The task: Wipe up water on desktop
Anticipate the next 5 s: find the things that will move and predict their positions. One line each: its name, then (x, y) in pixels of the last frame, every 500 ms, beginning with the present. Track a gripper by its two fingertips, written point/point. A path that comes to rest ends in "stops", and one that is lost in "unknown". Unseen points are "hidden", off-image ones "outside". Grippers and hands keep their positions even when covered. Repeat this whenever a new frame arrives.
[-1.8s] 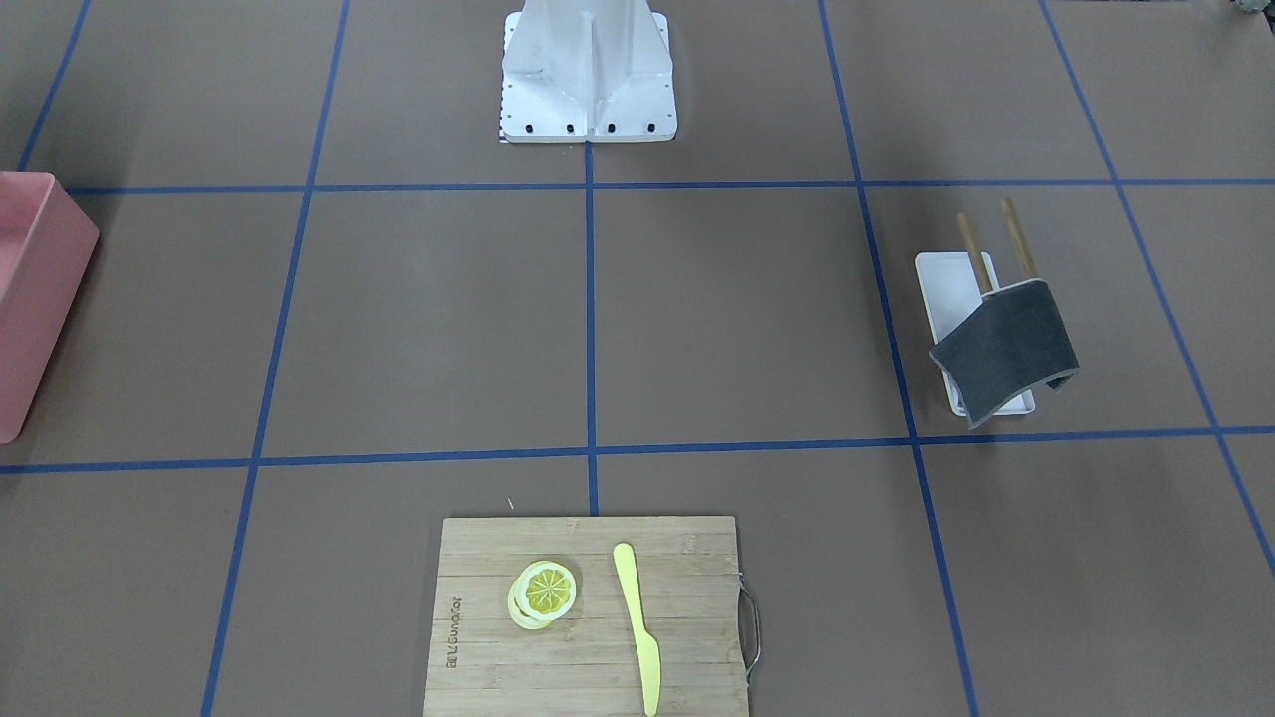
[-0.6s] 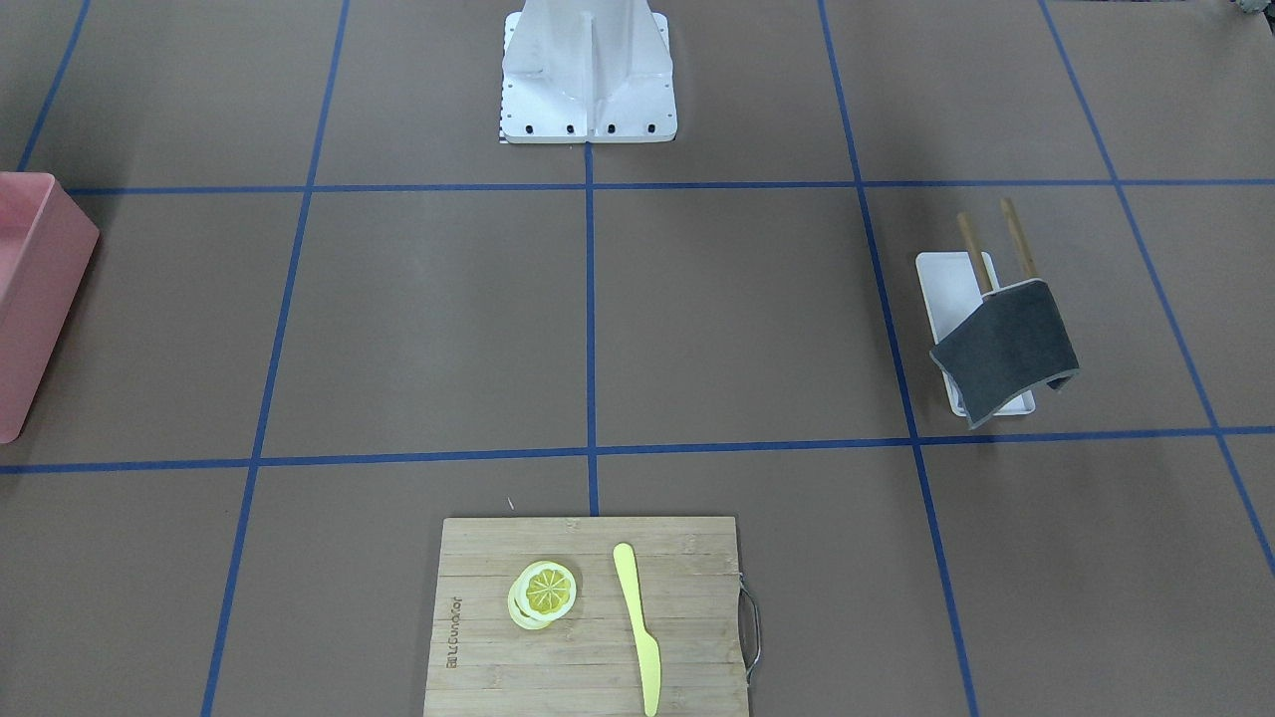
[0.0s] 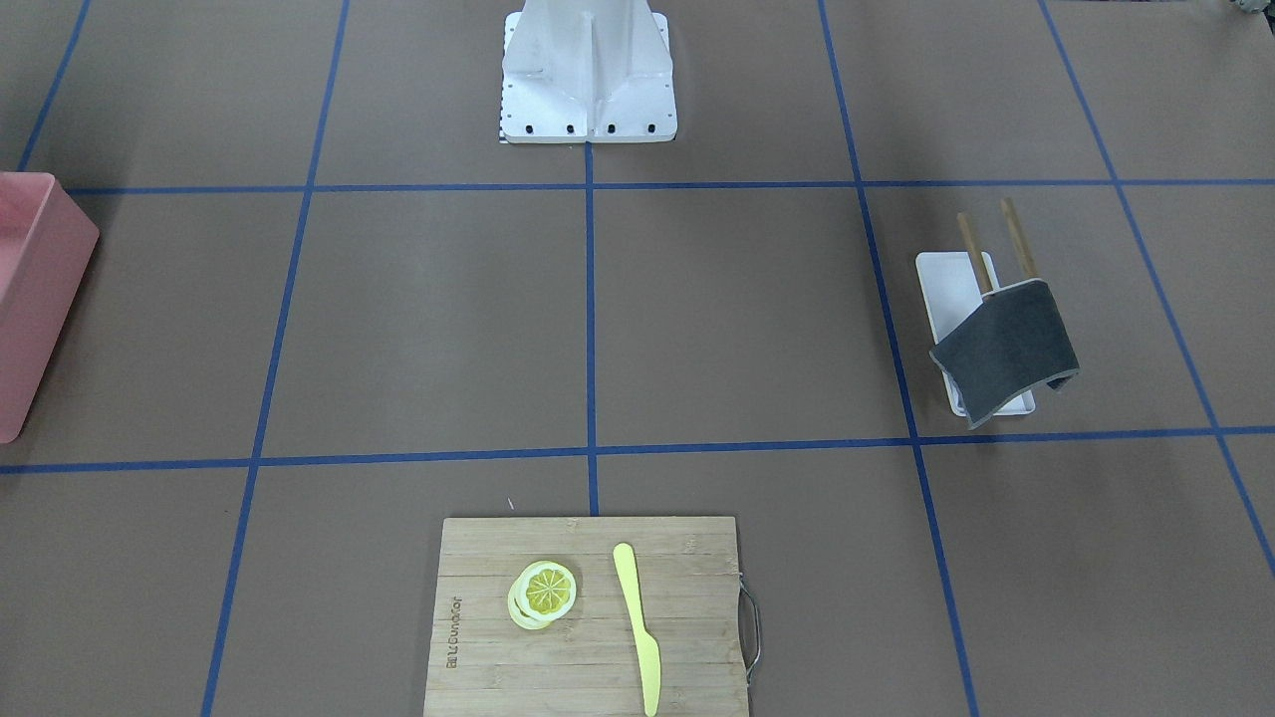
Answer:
robot's left gripper: outside outside outside outside outside outside (1193, 324)/(1133, 328) (1126, 339)/(1067, 340) (1094, 338)/(1051, 337) (1084, 338)/(1048, 337) (1072, 337)/(1053, 337)

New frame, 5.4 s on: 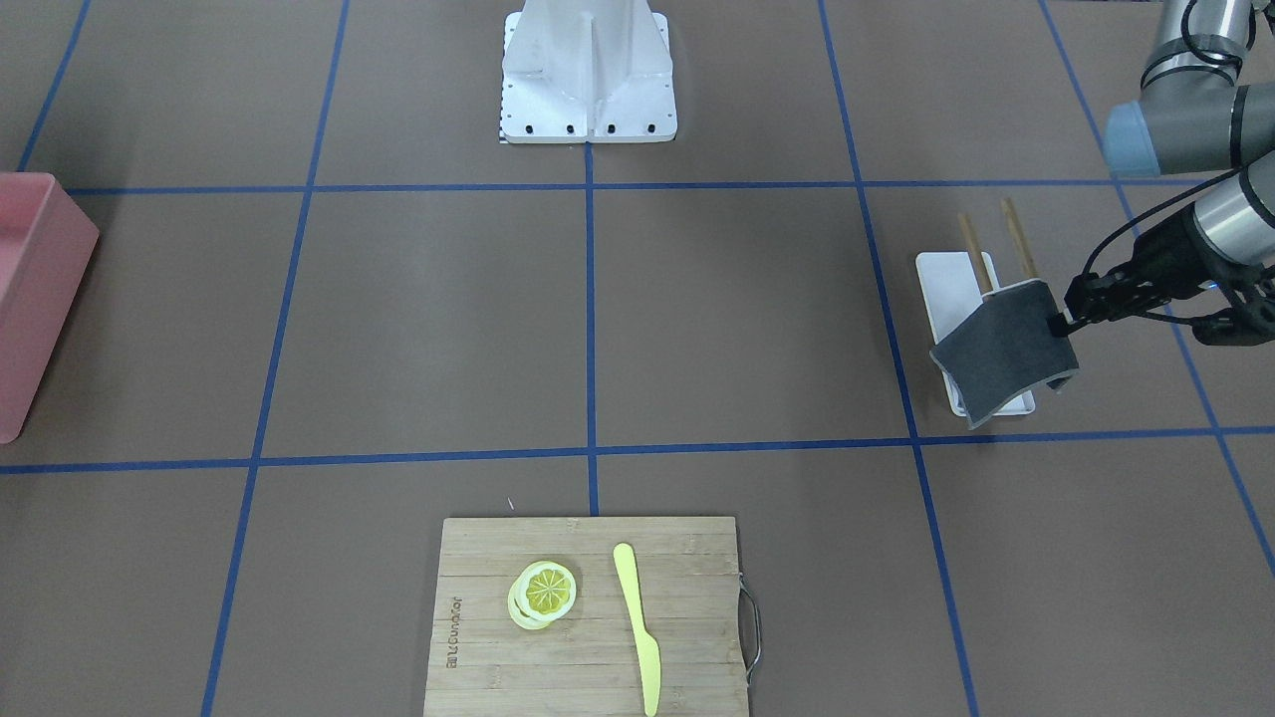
dark grey cloth: (1006, 351) (1006, 351) (1006, 351) (1006, 351) (1006, 351) (1008, 349) (1010, 346) (1010, 344) (1004, 343) (976, 343) (801, 344)
robot's left gripper: (1057, 329)/(1053, 329) (1060, 323)/(1045, 322) (1073, 323)/(1039, 321) (1070, 325)/(1041, 325) (1067, 328)/(1044, 328) (1064, 329)/(1046, 329) (1056, 325)/(1055, 325) (1096, 306)/(1094, 306) (1134, 280)/(1133, 280) (1052, 315)/(1051, 316) (846, 335)/(845, 337)
robot's right gripper: outside outside outside outside outside outside outside outside outside (83, 229)/outside (262, 207)/(184, 273)

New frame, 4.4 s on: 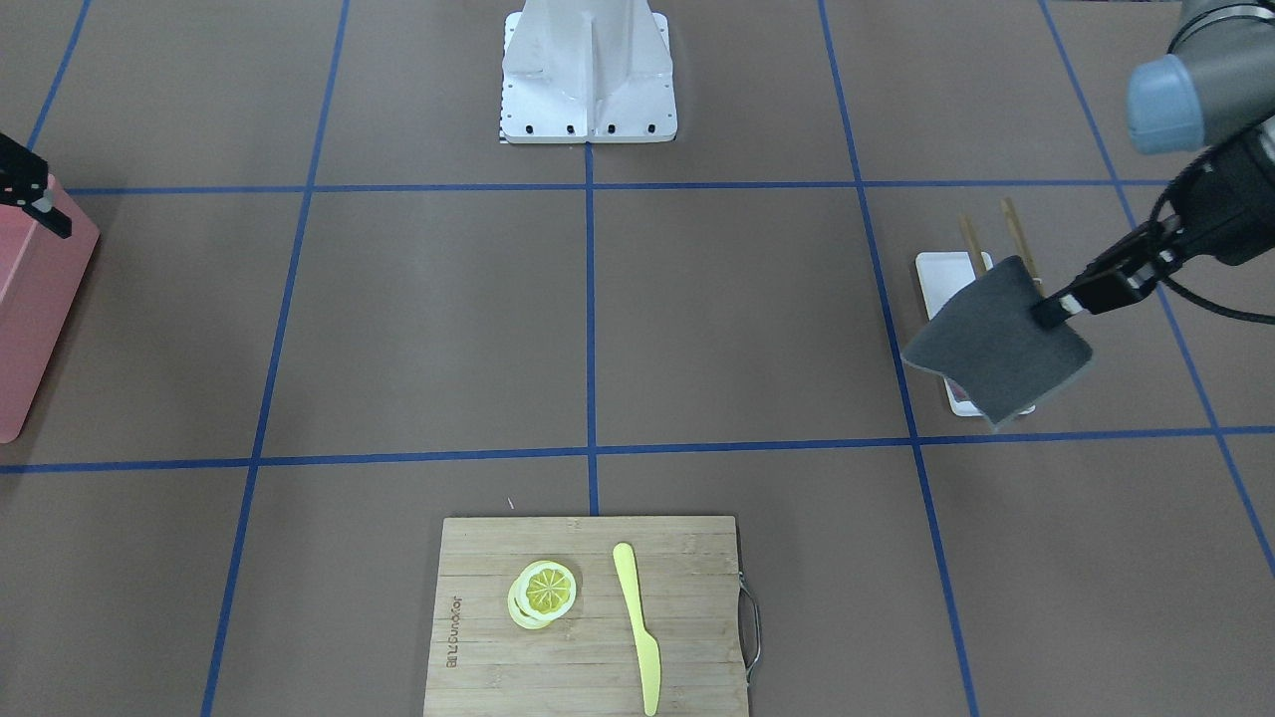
dark grey cloth: (998, 343) (823, 344) (681, 333) (601, 292) (531, 236) (519, 225) (517, 224) (527, 233) (516, 233) (426, 276) (299, 320)
robot's left gripper: (1070, 309)/(1069, 310) (874, 336)/(873, 338) (704, 316)/(704, 317) (603, 261)/(602, 262) (547, 218)/(546, 220) (533, 197)/(531, 199) (537, 201)/(535, 203) (543, 214)/(542, 215) (557, 216)/(548, 222) (672, 242)/(618, 276) (816, 300)/(756, 321)
robot's right gripper: (64, 232)/outside (234, 209)/(154, 274) (446, 179)/(384, 245) (521, 156)/(469, 220) (526, 155)/(473, 218) (523, 163)/(477, 219) (515, 182)/(493, 209) (508, 191)/(506, 194) (500, 196)/(498, 199) (404, 239)/(401, 241) (261, 296)/(257, 298)

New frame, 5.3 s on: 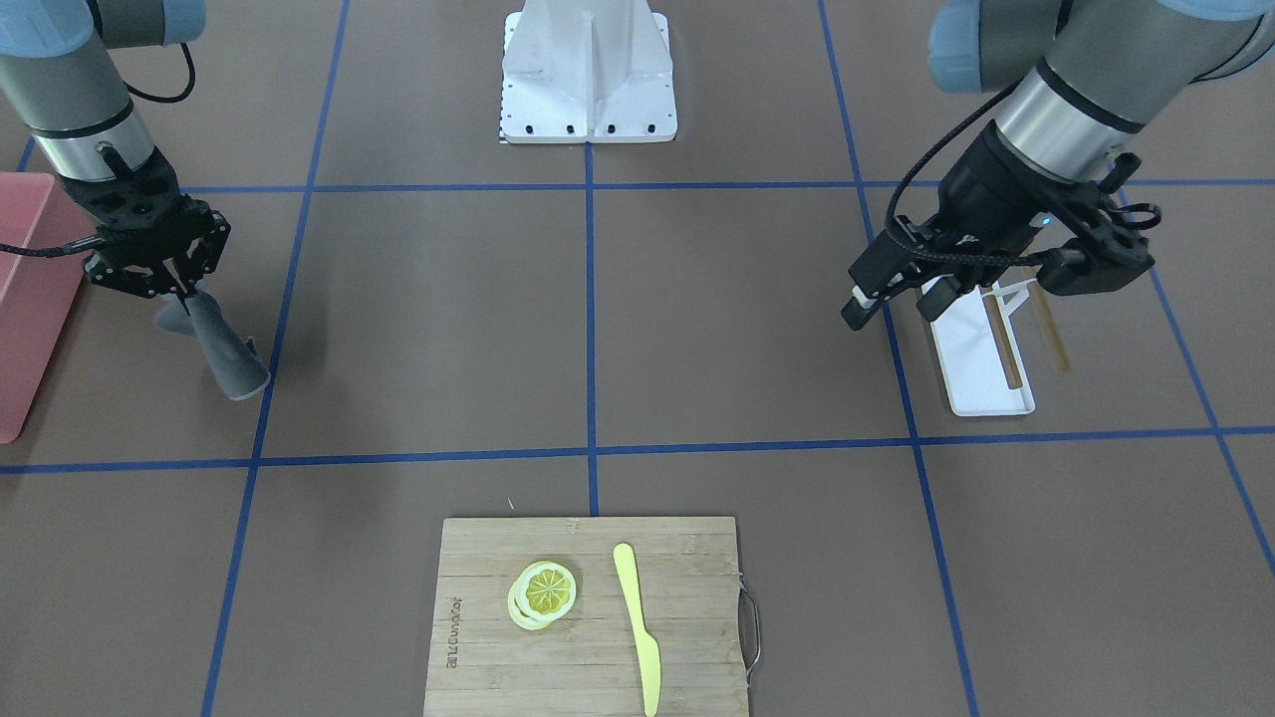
dark grey cloth: (217, 343) (212, 364) (257, 344) (325, 314) (393, 284) (372, 306) (283, 368) (243, 387) (293, 327) (337, 311) (363, 313)
robot's left gripper: (891, 314)/(824, 326) (1004, 335)/(924, 341) (1098, 337)/(1001, 338) (1113, 337)/(1015, 338) (1115, 337)/(1017, 338) (1107, 339)/(1009, 339) (1102, 340)/(1003, 339) (1105, 340)/(1006, 340) (1110, 345)/(1013, 347) (1120, 353)/(1023, 357) (1117, 357)/(1019, 361)
robot's right gripper: (207, 309)/(204, 310) (200, 334)/(197, 335) (288, 311)/(285, 312) (402, 257)/(399, 259) (460, 228)/(457, 230) (367, 324)/(364, 326) (240, 399)/(237, 401) (243, 387)/(240, 389) (316, 288)/(314, 289) (366, 231)/(364, 233) (397, 300)/(395, 302)

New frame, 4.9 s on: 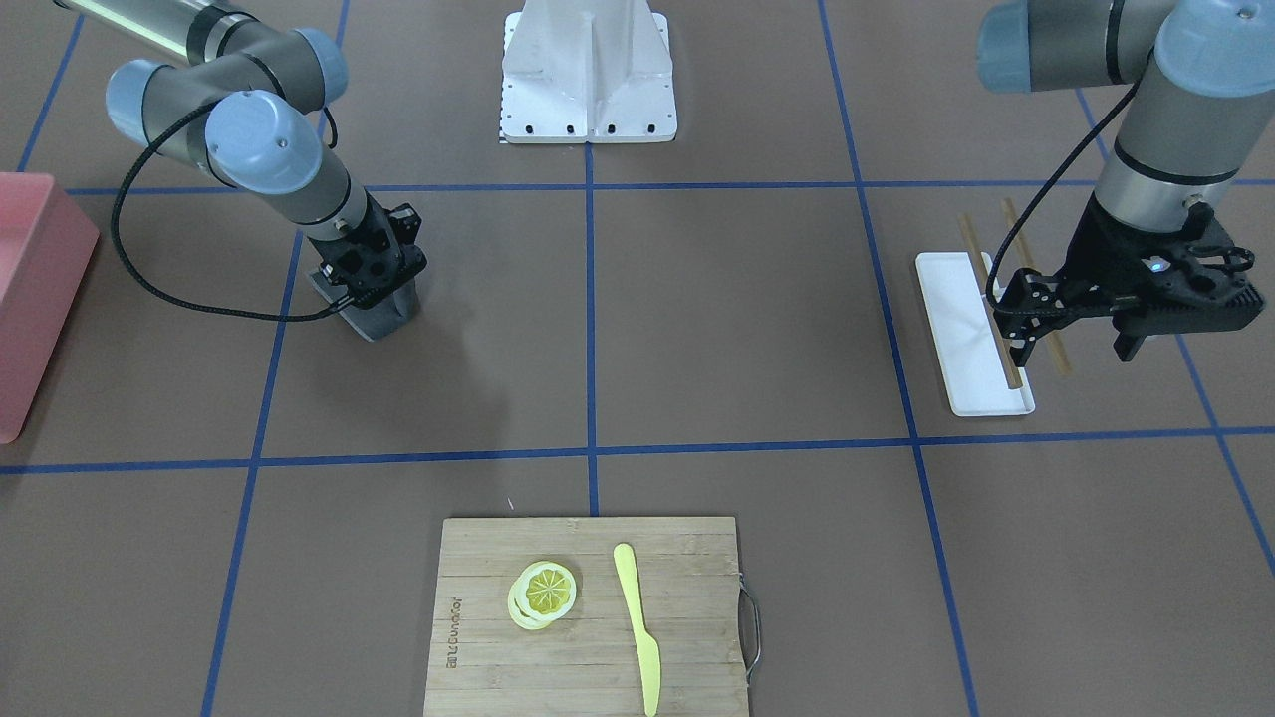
dark grey cloth: (369, 301) (351, 342) (212, 410) (58, 480) hidden hidden hidden hidden hidden hidden hidden
robot's left gripper: (1118, 355)/(1020, 359) (1114, 361)/(1017, 365) (1112, 363)/(1013, 366) (1113, 362)/(1014, 365) (1115, 361)/(1016, 364) (1116, 359)/(1018, 364) (1117, 360)/(1019, 364) (1119, 359)/(1020, 362) (1187, 350)/(1082, 349) outside outside
robot's right gripper: (404, 272)/(402, 274) (351, 359)/(348, 360) (265, 432)/(262, 434) (39, 443)/(36, 444) outside outside outside outside outside outside outside

